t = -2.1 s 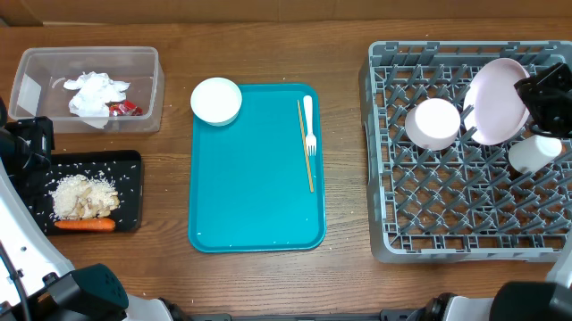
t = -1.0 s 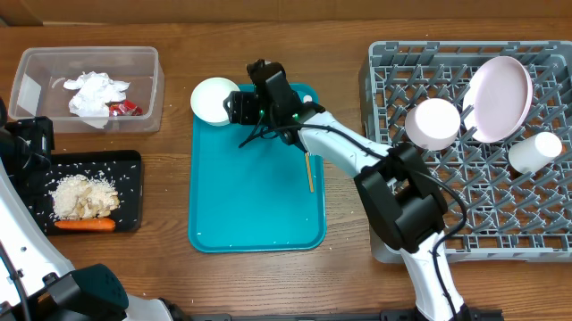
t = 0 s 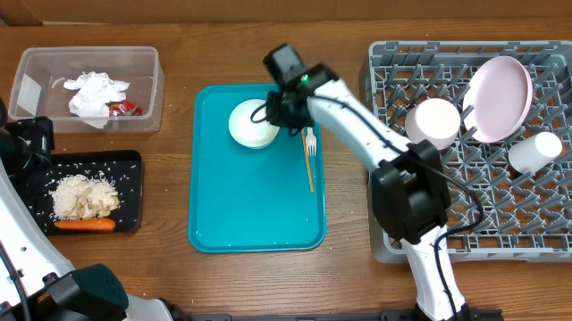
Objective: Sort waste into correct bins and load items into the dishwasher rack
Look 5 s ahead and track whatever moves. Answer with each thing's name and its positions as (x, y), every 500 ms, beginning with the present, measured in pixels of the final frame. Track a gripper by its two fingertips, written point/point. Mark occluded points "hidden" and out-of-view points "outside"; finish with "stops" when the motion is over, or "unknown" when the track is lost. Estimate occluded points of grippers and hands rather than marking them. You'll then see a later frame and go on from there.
white bowl: (254, 124) (257, 125) (260, 127) (264, 132) (309, 126) (429, 133) (460, 152) (445, 159) (438, 160) (434, 163) (447, 159)
robot's right gripper: (280, 119)/(287, 120) (236, 120)/(251, 116) (233, 140)/(248, 133) (244, 143)/(244, 143) (291, 116)/(291, 116) (440, 106)/(440, 106) (451, 140)/(452, 140) (446, 154)/(446, 154) (448, 151)/(448, 151) (437, 161)/(437, 161) (468, 148)/(468, 148)

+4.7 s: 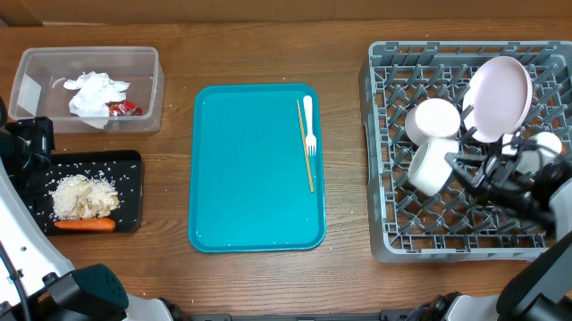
white bowl: (433, 166) (457, 155) (436, 164) (433, 166) (440, 174) (442, 184) (442, 186) (442, 188) stops
robot's right gripper: (446, 156)/(446, 156) (463, 144)/(463, 144) (444, 157)/(444, 157) (443, 159)/(443, 159) (468, 160)/(477, 174) (487, 172)/(488, 173) (434, 175)/(434, 175) (455, 184)/(455, 184) (296, 132)/(332, 128) (275, 163)/(309, 159) (284, 165)/(314, 161)

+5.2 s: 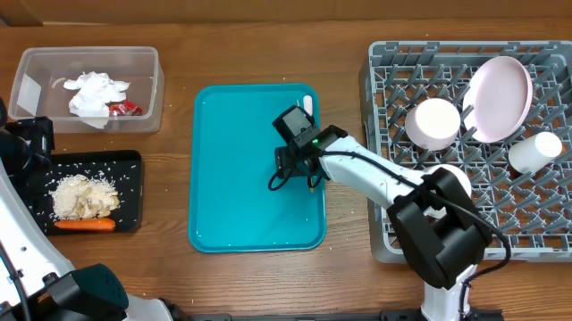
wooden chopstick: (305, 146) (295, 148) (298, 152) (342, 94) (404, 79) hidden hidden hidden hidden hidden hidden
white plastic fork: (309, 126) (309, 126) (309, 126) (309, 126) (309, 126) (309, 126) (309, 126) (309, 126) (309, 126) (303, 129) (295, 134)
robot's right gripper: (284, 166)/(313, 163) (293, 171)/(307, 169) (302, 175)/(302, 175) (350, 111)/(350, 111) (403, 109)/(403, 109) (373, 111)/(403, 115) (285, 121)/(316, 118) (291, 133)/(320, 131) (285, 129)/(314, 127) (286, 138)/(311, 136) (294, 145)/(297, 145)

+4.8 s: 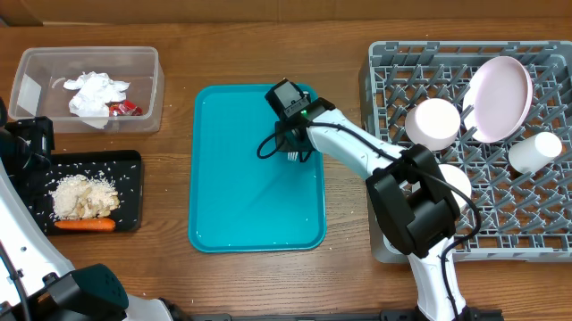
white plastic fork: (296, 131) (294, 139) hidden (394, 96) hidden hidden hidden hidden hidden (384, 105) (386, 108)
robot's right gripper: (290, 142)/(300, 142) (293, 148)/(294, 148) (380, 91)/(381, 91) (374, 103)/(407, 106) (390, 97)/(437, 109) (381, 103)/(423, 114) (384, 97)/(418, 108) (385, 98)/(413, 107) (388, 107)/(407, 113) (383, 97)/(400, 101) (382, 100)/(402, 104)

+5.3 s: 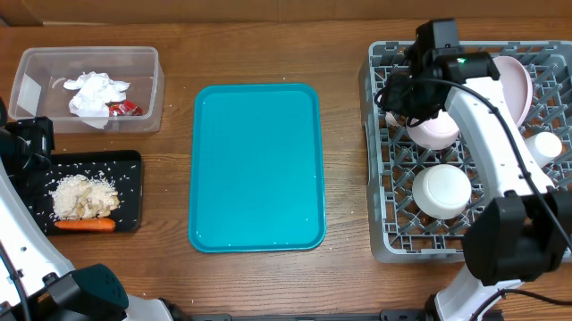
robot's right gripper: (381, 105)/(400, 110) (377, 116)/(395, 120) (388, 124)/(406, 127) (392, 126)/(405, 127) (385, 117)/(396, 118) (381, 118)/(392, 119) (383, 127)/(390, 128) (380, 119)/(384, 120) (429, 136)/(429, 136) (402, 220)/(449, 244) (386, 176)/(430, 184)

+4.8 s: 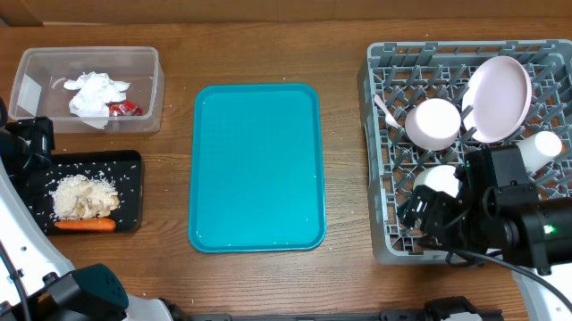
robot's left gripper: (53, 204)/(52, 151) (53, 204)/(52, 151) (53, 204)/(52, 151) (53, 204)/(52, 151) (53, 204)/(52, 151) (28, 213)/(43, 160) (114, 178)/(152, 147) (135, 203)/(172, 185) (144, 191)/(192, 187) stops
robot's right gripper: (399, 213)/(444, 237) (382, 182)/(424, 171) (400, 186)/(443, 175) (416, 180)/(461, 180) stops

